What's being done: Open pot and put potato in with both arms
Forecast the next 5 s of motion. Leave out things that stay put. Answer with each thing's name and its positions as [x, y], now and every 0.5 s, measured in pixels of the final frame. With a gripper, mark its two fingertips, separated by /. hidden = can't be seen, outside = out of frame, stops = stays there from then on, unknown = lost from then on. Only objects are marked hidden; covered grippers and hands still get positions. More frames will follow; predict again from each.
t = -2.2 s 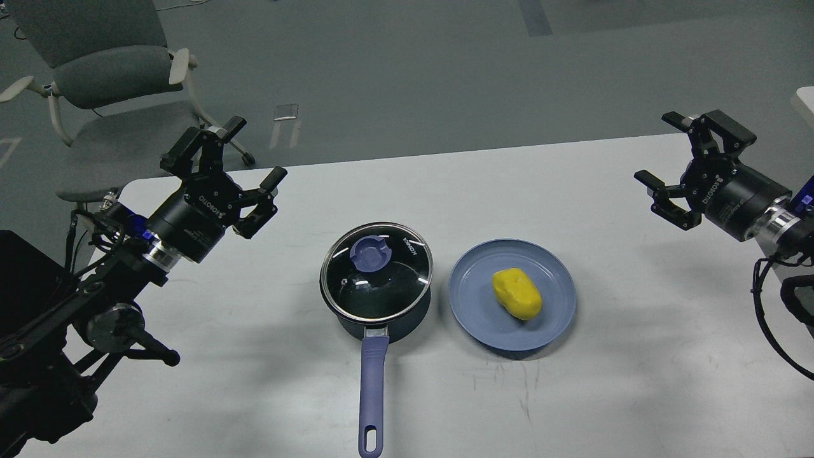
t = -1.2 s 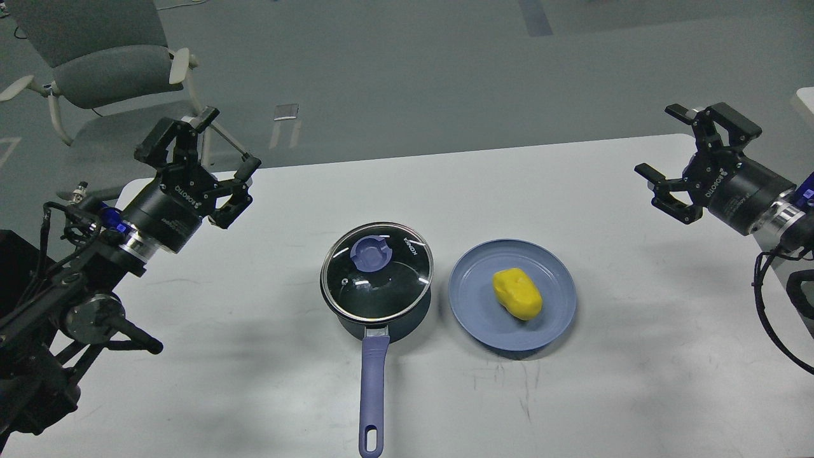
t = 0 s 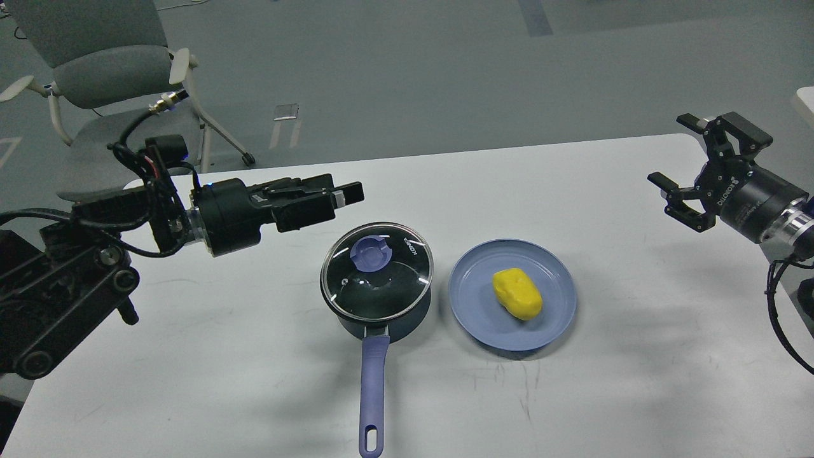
glass lid with blue knob: [376, 271] [376, 271] [376, 271] [376, 270] [359, 265] [275, 257] [234, 280] [212, 302] [212, 313] [219, 316] [219, 317]
robot's left gripper: [363, 192]/[336, 183] [384, 251]/[354, 213] [388, 274]/[360, 236] [391, 276]/[373, 251] [378, 257]/[371, 248] [286, 251]/[279, 242] [233, 279]/[225, 272] [219, 293]/[209, 287] [221, 307]/[207, 299] [232, 315]/[197, 296] [231, 242]/[195, 240]
robot's right gripper: [679, 123]/[652, 176] [679, 124]/[652, 177] [679, 126]/[652, 179] [679, 126]/[652, 179] [678, 130]/[652, 183] [678, 131]/[652, 183] [678, 131]/[652, 183] [679, 130]/[653, 183] [680, 131]/[653, 184] [680, 131]/[654, 184] [695, 116]/[668, 171]

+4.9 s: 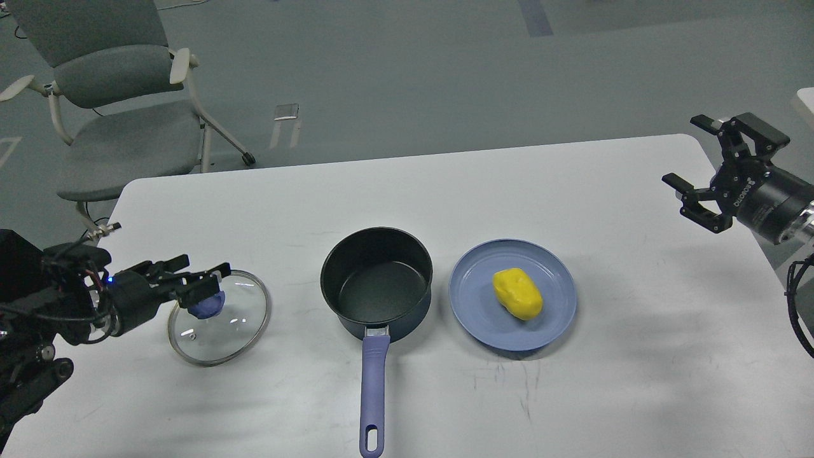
yellow potato: [516, 293] [516, 293] [516, 293] [516, 293] [516, 293] [516, 293] [516, 293] [517, 293] [510, 276] [462, 244] [386, 255]
robot's left gripper: [230, 277]/[193, 268] [223, 110]/[227, 149] [230, 106]/[236, 146] [234, 105]/[241, 145] [236, 106]/[243, 146] [233, 105]/[240, 144] [232, 101]/[240, 141] [233, 100]/[241, 140] [233, 100]/[241, 141] [233, 95]/[242, 136] [232, 92]/[241, 133]
robot's right gripper: [691, 126]/[664, 180] [642, 98]/[648, 139] [573, 227]/[606, 205] [564, 298]/[591, 266] [522, 292]/[551, 262] [507, 300]/[536, 270] [507, 305]/[535, 276] [507, 307]/[533, 282] [520, 300]/[531, 289] [464, 239]/[476, 227] [388, 272]/[401, 258]

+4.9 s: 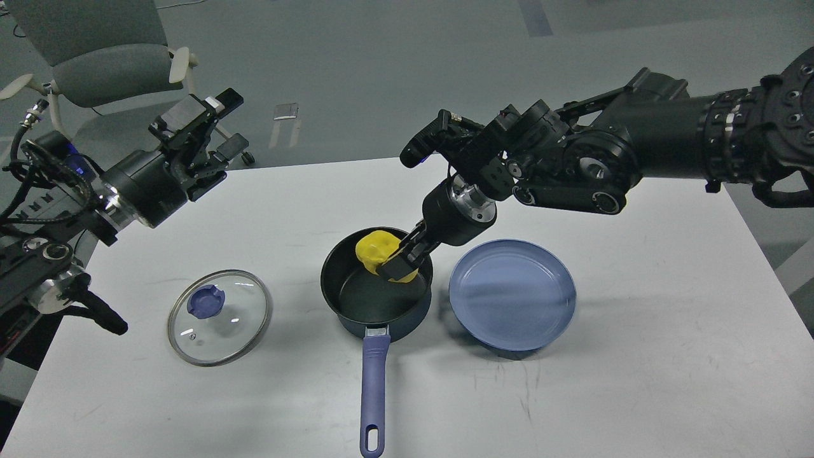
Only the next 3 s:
yellow potato: [385, 256] [391, 246] [396, 245] [392, 254] [377, 277] stops
robot's left gripper: [232, 92]/[242, 133] [229, 92]/[238, 133] [226, 92]/[236, 133] [225, 91]/[235, 133] [224, 91]/[234, 133] [236, 96]/[246, 137] [255, 106]/[262, 145]
robot's right gripper: [388, 272]/[401, 257] [400, 253]/[414, 243] [393, 259]/[413, 246] [388, 262]/[418, 246] [380, 254]/[414, 237] [407, 186]/[445, 181] [542, 121]/[558, 158]

